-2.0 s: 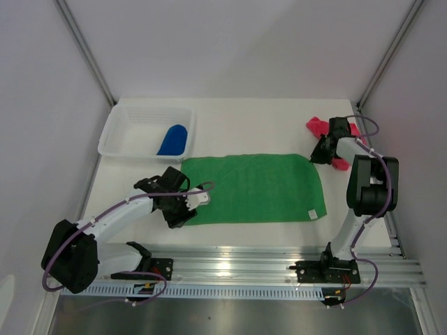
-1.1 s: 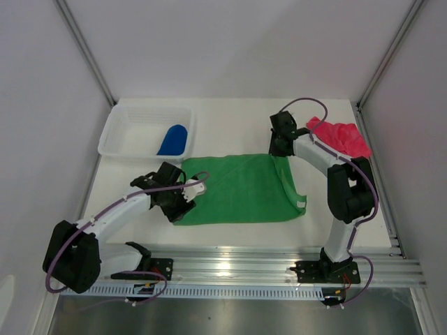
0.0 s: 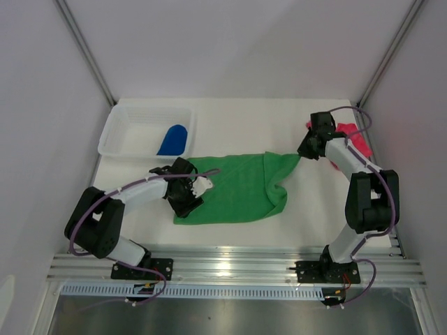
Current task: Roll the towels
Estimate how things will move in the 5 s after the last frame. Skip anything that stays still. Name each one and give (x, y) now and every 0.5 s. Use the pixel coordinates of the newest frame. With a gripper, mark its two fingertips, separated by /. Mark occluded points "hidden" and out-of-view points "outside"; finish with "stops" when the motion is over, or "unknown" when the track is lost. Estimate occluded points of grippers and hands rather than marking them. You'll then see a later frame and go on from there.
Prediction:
green towel: (234, 188) (238, 187) (238, 187) (238, 187) (239, 186) (240, 184) (239, 182) (239, 177) (240, 175) stops
robot's left gripper: (180, 205)/(186, 216) (180, 205)/(186, 216) (183, 210)/(187, 225) (180, 216)/(181, 231) (177, 217)/(177, 217) (167, 200)/(167, 200) (163, 197)/(163, 197) (164, 194)/(164, 194) (168, 172)/(168, 172) (170, 181)/(170, 181) (170, 182)/(170, 182)
robot's right gripper: (300, 154)/(300, 154) (302, 136)/(316, 141) (297, 185)/(304, 189) (279, 199)/(288, 203) (278, 181)/(290, 181) (268, 206)/(270, 194) (274, 217)/(275, 206) (279, 204)/(279, 203) (270, 185)/(271, 176) (277, 189)/(282, 181) (284, 209)/(288, 200)

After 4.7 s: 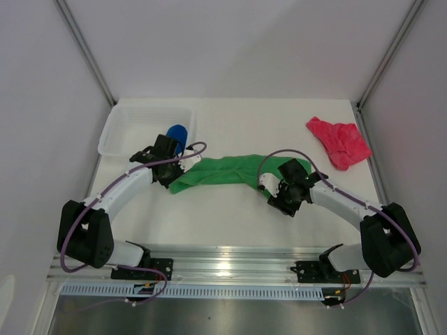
green towel: (242, 176) (241, 173) (240, 171) (249, 149) (253, 133) (247, 173) (243, 199) (243, 195) (243, 191) stops
robot's left gripper: (170, 181)/(170, 181) (170, 183)/(170, 183) (169, 174)/(169, 174) (179, 116)/(179, 116) (185, 117)/(185, 117) (179, 193)/(179, 193) (166, 223)/(166, 223) (170, 195)/(170, 195) (172, 182)/(172, 182) (172, 177)/(172, 177) (167, 168)/(173, 173)
robot's right gripper: (284, 213)/(288, 204) (284, 204)/(286, 199) (309, 183)/(309, 183) (333, 120)/(333, 120) (340, 112)/(340, 112) (317, 196)/(317, 196) (317, 226)/(317, 226) (317, 195)/(317, 195) (313, 173)/(313, 173) (311, 177)/(311, 177) (313, 168)/(317, 165)

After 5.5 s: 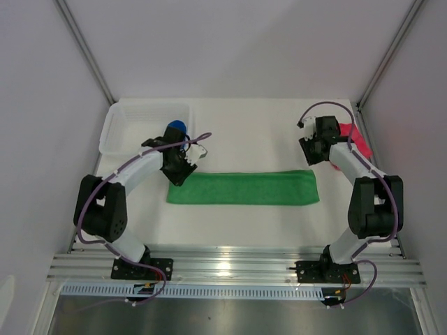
robot's left gripper: (176, 179)/(181, 185) (175, 194)/(180, 200) (174, 197)/(179, 202) (174, 197)/(179, 202) (184, 176)/(188, 180) (178, 174)/(182, 178) (175, 173)/(181, 177) (173, 175)/(180, 181) (176, 178)/(177, 178) (176, 178)/(176, 178) (174, 176)/(181, 181)
robot's right gripper: (308, 161)/(313, 159) (298, 170)/(303, 168) (300, 170)/(300, 170) (303, 164)/(309, 163) (315, 156)/(315, 156) (309, 197)/(309, 197) (311, 196)/(311, 196) (315, 197)/(323, 201) (315, 200)/(316, 200) (318, 203)/(318, 203) (317, 204)/(321, 208)

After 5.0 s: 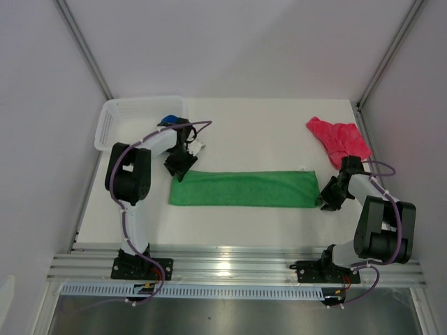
green towel: (244, 189) (244, 189) (245, 189) (262, 190) (260, 191) (250, 193) (239, 194) (237, 193) stops
robot's left gripper: (174, 176)/(180, 181) (172, 175)/(179, 180) (168, 191)/(175, 196) (167, 189)/(175, 193) (164, 186)/(172, 190) (168, 186)/(176, 189) (181, 190)/(187, 191) (201, 186)/(208, 187) (204, 187)/(214, 187) (207, 188)/(216, 188) (208, 188)/(216, 188)
robot's right gripper: (317, 204)/(321, 208) (318, 201)/(323, 205) (319, 203)/(319, 203) (348, 186)/(348, 186) (299, 169)/(299, 169) (236, 185)/(236, 185) (220, 188)/(220, 188) (222, 205)/(222, 205) stops

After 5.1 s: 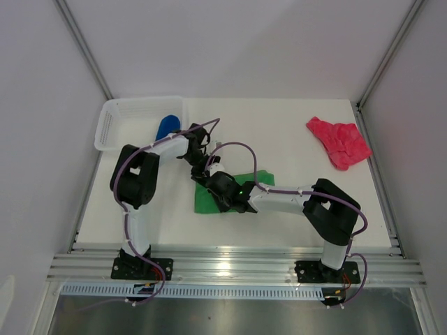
green towel: (235, 192) (235, 192) (235, 191) (235, 192) (234, 192) (231, 192) (227, 191) (225, 191) (223, 191) (218, 192) (219, 192)
robot's left gripper: (209, 187)/(217, 188) (208, 185)/(217, 186) (213, 179)/(221, 182) (216, 184)/(216, 184) (214, 179)/(214, 179) (207, 180)/(207, 180) (201, 179)/(201, 179) (201, 178)/(201, 178) (195, 181)/(195, 181) (189, 188)/(189, 188) (189, 187)/(189, 187)
robot's right gripper: (220, 204)/(220, 204) (221, 203)/(221, 203) (221, 203)/(221, 203) (222, 202)/(222, 202) (215, 196)/(215, 196) (206, 201)/(207, 200) (208, 205)/(219, 198) (265, 205)/(276, 206) (257, 197)/(266, 199) (253, 187)/(262, 189) (244, 172)/(251, 173)

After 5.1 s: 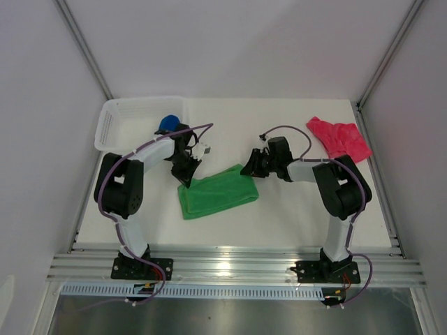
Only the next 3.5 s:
green towel: (219, 192) (225, 194) (231, 195) (224, 195) (224, 195) (223, 192) (228, 178) (231, 172)
robot's left gripper: (189, 187)/(189, 187) (199, 183)/(199, 183) (205, 180)/(205, 180) (192, 185)/(195, 187) (181, 173)/(190, 180) (178, 180)/(187, 186) (177, 175)/(185, 182) (203, 178)/(200, 190)
robot's right gripper: (242, 173)/(245, 173) (259, 181)/(259, 181) (262, 188)/(269, 190) (258, 186)/(265, 188) (265, 182)/(273, 184) (255, 199)/(256, 200) (252, 143)/(258, 143) (255, 171)/(262, 171)

